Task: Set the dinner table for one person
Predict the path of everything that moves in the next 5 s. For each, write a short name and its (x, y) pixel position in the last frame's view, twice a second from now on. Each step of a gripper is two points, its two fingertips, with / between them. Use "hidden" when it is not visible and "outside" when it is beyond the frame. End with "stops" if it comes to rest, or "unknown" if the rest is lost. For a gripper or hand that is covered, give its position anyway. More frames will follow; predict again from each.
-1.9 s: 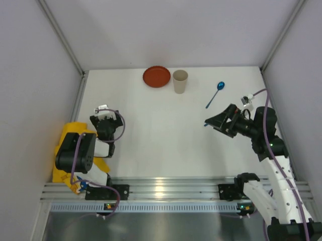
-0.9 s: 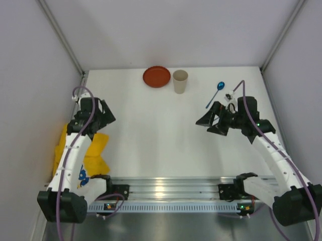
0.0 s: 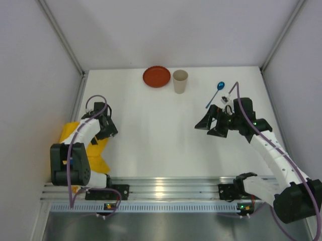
yellow Pikachu placemat: (80, 156) (80, 156) (81, 155) (114, 144) (128, 140) (130, 142) (129, 141) (131, 141) (156, 142) (158, 142) (158, 139)
robot's left gripper: (97, 143)/(112, 136) (99, 142)/(108, 138) (104, 137)/(104, 137) (165, 124)/(166, 123) (173, 114)/(186, 105) (118, 118)/(131, 107) (112, 124)/(126, 113) (109, 125)/(122, 115) (110, 130)/(123, 120) (114, 139)/(126, 129) (117, 132)/(129, 124)
robot's right gripper: (195, 127)/(207, 132) (196, 127)/(209, 133) (197, 127)/(210, 133) (200, 132)/(215, 136) (194, 134)/(207, 136) (167, 151)/(181, 150) (151, 149)/(162, 148) (168, 149)/(168, 149) (198, 143)/(212, 143) (189, 123)/(203, 124) (189, 125)/(189, 125)

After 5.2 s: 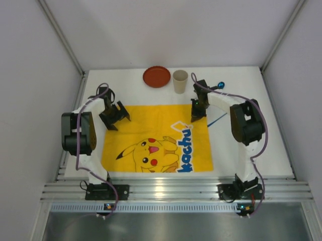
blue fork: (222, 116) (224, 115) (224, 114) (225, 115) (225, 116) (227, 120) (225, 116) (223, 113) (209, 114) (169, 118) (136, 122)
robot's left gripper: (118, 129)/(130, 120) (121, 123)/(132, 114) (122, 122)/(133, 112) (126, 122)/(138, 112) (124, 123)/(136, 113) (129, 123)/(142, 115) (192, 113)/(203, 112) (213, 125)/(222, 125) (220, 127)/(220, 127) (163, 125)/(163, 125) (132, 134)/(132, 134)
robot's right gripper: (193, 121)/(193, 121) (200, 113)/(200, 113) (218, 101)/(233, 106) (225, 112)/(236, 117) (226, 114)/(232, 116) (230, 115)/(230, 115) (227, 99)/(228, 99) (226, 108)/(226, 108) (219, 105)/(229, 111) (214, 98)/(229, 107) (210, 106)/(225, 114)

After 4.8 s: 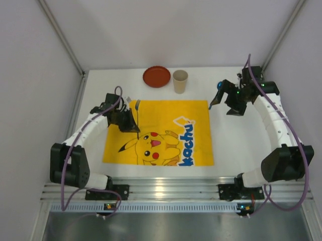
blue fork: (138, 119) (133, 127) (130, 133) stops
blue spoon: (217, 95) (217, 95) (217, 95) (217, 95) (217, 95) (217, 95) (219, 96) (219, 95) (200, 123) (191, 134) (190, 135)
robot's left gripper: (139, 131)/(139, 131) (135, 137)/(135, 137) (111, 141)/(125, 132) (110, 135)/(125, 126) (117, 135)/(131, 127) (117, 134)/(131, 126) (118, 133)/(132, 124) (120, 131)/(134, 123) (124, 129)/(137, 121) stops
robot's right gripper: (211, 104)/(227, 113) (208, 108)/(224, 116) (209, 108)/(224, 116) (212, 88)/(227, 95) (215, 86)/(223, 90) (215, 91)/(220, 93) (218, 92)/(218, 92) (233, 82)/(233, 82) (197, 119)/(197, 119) (189, 124)/(194, 124) (179, 92)/(195, 96)

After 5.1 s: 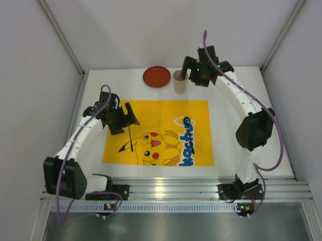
beige cup: (180, 81) (180, 81) (192, 74) (199, 87) (196, 99) stops
red plate: (156, 76) (156, 76) (156, 76) (156, 76) (156, 76) (156, 76) (156, 76) (157, 76) (160, 77) (155, 81) (156, 91)
robot's left gripper: (125, 131)/(139, 124) (127, 130)/(141, 122) (129, 128)/(143, 121) (134, 126)/(147, 119) (138, 106)/(151, 99) (141, 84)/(154, 77) (143, 86)/(154, 78) (145, 84)/(152, 79) (148, 83)/(148, 83) (140, 83)/(140, 83) (142, 95)/(142, 95)
robot's right gripper: (180, 80)/(196, 84) (182, 81)/(192, 85) (197, 80)/(199, 80) (205, 100)/(206, 101) (197, 101)/(203, 103) (192, 93)/(208, 95) (225, 87)/(243, 92) (226, 100)/(243, 105) (224, 98)/(240, 103) (226, 98)/(242, 103) (225, 101)/(242, 107)

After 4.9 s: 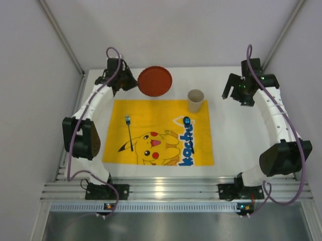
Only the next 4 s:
red plate: (154, 81) (164, 133) (161, 134) stops
robot's left gripper: (139, 85)/(139, 85) (148, 132)/(148, 132) (136, 131)/(152, 128) (130, 91)/(148, 88) (107, 105)/(125, 99) (109, 128)/(127, 124) (108, 130)/(124, 124) stops
robot's right gripper: (225, 98)/(242, 104) (227, 112)/(244, 118) (229, 114)/(247, 121) (228, 82)/(246, 87) (209, 127)/(223, 135) (205, 131)/(216, 139) (205, 128)/(216, 135) (206, 123)/(218, 130) (206, 124)/(217, 130)

